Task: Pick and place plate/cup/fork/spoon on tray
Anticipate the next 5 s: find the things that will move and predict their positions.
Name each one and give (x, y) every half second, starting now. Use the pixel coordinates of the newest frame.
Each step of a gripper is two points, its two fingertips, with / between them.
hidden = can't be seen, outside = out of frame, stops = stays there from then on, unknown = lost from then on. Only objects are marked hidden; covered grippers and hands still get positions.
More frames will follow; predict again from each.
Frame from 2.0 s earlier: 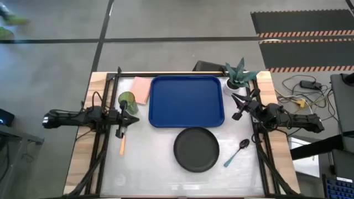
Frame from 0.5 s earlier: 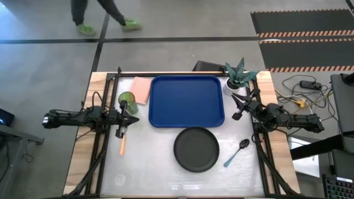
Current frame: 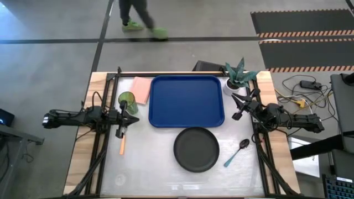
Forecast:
robot's left gripper: (139, 120)/(139, 120) (139, 120)/(139, 120) (132, 114)/(132, 114) (112, 105)/(112, 105) (126, 111)/(126, 111) (131, 112)/(131, 112) (128, 110)/(128, 110) stops
robot's right gripper: (229, 96)/(230, 95) (229, 96)/(230, 95) (230, 96)/(230, 95) (232, 93)/(232, 93) (225, 102)/(225, 101) (213, 104)/(213, 103) (218, 124)/(218, 124) (214, 129)/(214, 129) (210, 133)/(213, 127) (208, 138)/(211, 131) (209, 137)/(210, 134)

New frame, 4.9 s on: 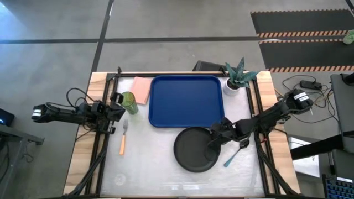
black round plate: (196, 149) (200, 155) (189, 145) (179, 125) (171, 98) (171, 96) stops
robot's left gripper: (126, 110)/(126, 110) (126, 110)/(126, 110) (126, 110)/(126, 110) (123, 109)/(123, 109) (122, 109)/(122, 109) (122, 110)/(122, 110) (121, 110)/(121, 110) (121, 110)/(121, 110) (128, 112)/(128, 112) (134, 113)/(134, 113) (148, 113)/(148, 113)
robot's right gripper: (208, 137)/(210, 133) (210, 139)/(210, 138) (203, 133)/(203, 133) (190, 102)/(190, 102) (184, 82)/(184, 82) (185, 81)/(185, 81) (184, 82)/(185, 81) (183, 81)/(186, 78) (181, 114)/(182, 110) (196, 135)/(196, 134) (205, 129)/(205, 129)

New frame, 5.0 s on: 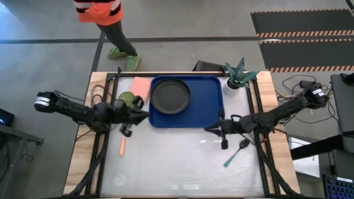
robot's left gripper: (148, 113)/(148, 113) (167, 115)/(167, 115) (168, 119)/(168, 119) (166, 118)/(166, 118) (155, 113)/(155, 113) (132, 107)/(132, 107) (135, 107)/(136, 107) (131, 103)/(135, 107) (130, 102)/(134, 107) (131, 106)/(131, 106) (143, 101)/(143, 101)
robot's right gripper: (205, 129)/(205, 129) (211, 119)/(211, 119) (217, 114)/(217, 114) (214, 115)/(214, 115) stops

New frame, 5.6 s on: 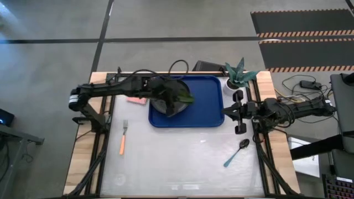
green translucent cup: (183, 97) (199, 87) (199, 83) (198, 84) (198, 84) (208, 83) (205, 89) (202, 95) (202, 98) (201, 101) (201, 101)
robot's left gripper: (180, 98)/(180, 98) (195, 91)/(195, 91) (197, 86)/(197, 86) (200, 79)/(200, 79) (196, 86)/(196, 86) (201, 82)/(201, 82) (203, 92)/(203, 92) (201, 94)/(201, 94) (199, 101)/(199, 101) stops
robot's right gripper: (223, 109)/(223, 109) (224, 109)/(224, 109) (224, 109)/(224, 109) (225, 109)/(225, 109) (230, 107)/(230, 107) (235, 104)/(235, 104) (235, 105)/(235, 105) (234, 107)/(234, 107) stops

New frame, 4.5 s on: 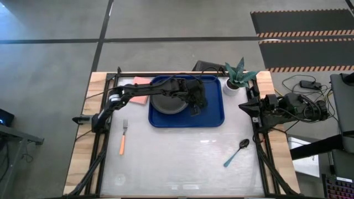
green translucent cup: (201, 101) (201, 101) (202, 100) (204, 100) (205, 100) (206, 99) (206, 99) (206, 98) (206, 97) (206, 95) (205, 90)
robot's left gripper: (199, 101)/(199, 101) (200, 100)/(201, 101) (204, 97)/(204, 99) (204, 99)/(205, 101) (206, 99)/(206, 101) (196, 109)/(196, 112) (155, 109)/(155, 112) (140, 108)/(140, 110) (143, 110)/(143, 112) stops
robot's right gripper: (232, 108)/(232, 108) (232, 108)/(232, 108) (232, 108)/(232, 108) (232, 109)/(232, 109) (232, 109)/(232, 109) (220, 116)/(220, 116) (210, 120)/(210, 120) (208, 116)/(208, 116) (207, 108)/(207, 108) (205, 106)/(205, 106) (204, 100)/(204, 100)

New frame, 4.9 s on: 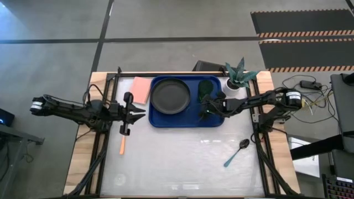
green translucent cup: (205, 91) (202, 86) (200, 81) stops
fork with orange handle: (123, 137) (123, 137) (123, 137) (123, 137) (123, 137) (123, 137) (123, 137) (123, 137) (133, 136) (148, 134) (164, 131)
robot's left gripper: (144, 110)/(143, 112) (144, 110)/(143, 112) (144, 110)/(144, 113) (149, 106)/(149, 109) (152, 114)/(153, 115) (133, 128)/(135, 129) (125, 132)/(127, 133) (123, 137)/(129, 140) (126, 138)/(128, 139) (131, 138)/(132, 139) (159, 134)/(160, 134)
robot's right gripper: (204, 101)/(204, 101) (203, 94)/(203, 94) (201, 88)/(201, 88) (200, 91)/(200, 91) (204, 114)/(204, 114) (215, 139)/(215, 139) (215, 138)/(215, 138) (215, 137)/(215, 137) (215, 137)/(215, 137) (217, 137)/(217, 137) (221, 133)/(221, 133)

